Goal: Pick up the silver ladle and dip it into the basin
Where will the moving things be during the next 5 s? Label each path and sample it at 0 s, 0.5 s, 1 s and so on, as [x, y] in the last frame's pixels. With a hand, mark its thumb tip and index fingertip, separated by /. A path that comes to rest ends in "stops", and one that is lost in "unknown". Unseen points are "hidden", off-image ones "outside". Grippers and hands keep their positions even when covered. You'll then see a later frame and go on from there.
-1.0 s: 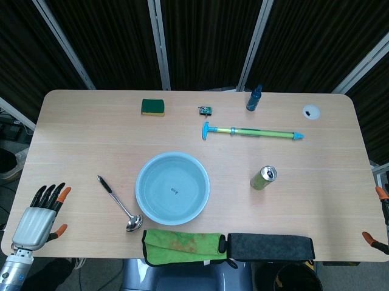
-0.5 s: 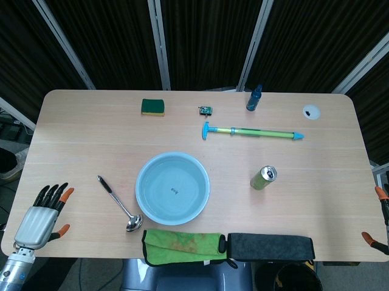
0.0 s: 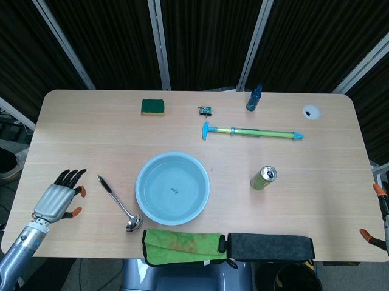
silver ladle with black handle: [121, 205] [121, 205] [121, 205] [121, 205] [121, 203] [121, 206] [119, 213] [124, 223] [134, 214] [141, 196] [158, 188]
left robot hand: [81, 208]/[84, 196] [99, 202]/[103, 191] [110, 203]/[114, 193] [114, 203]/[116, 195] [115, 201]/[116, 197] [114, 205]/[113, 202] [112, 212]/[111, 209] [114, 220]/[114, 217] [124, 212]/[124, 209] [128, 193]/[128, 190] [146, 185]/[145, 183]
right robot hand: [360, 230]/[374, 184] [365, 227]/[380, 181] [369, 226]/[385, 181] stops

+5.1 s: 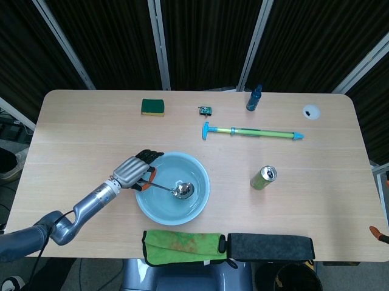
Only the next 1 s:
silver ladle with black handle: [162, 187] [163, 186] [152, 181]
left robot hand: [150, 184]/[150, 182] [151, 183]/[150, 181] [140, 178]/[139, 176]

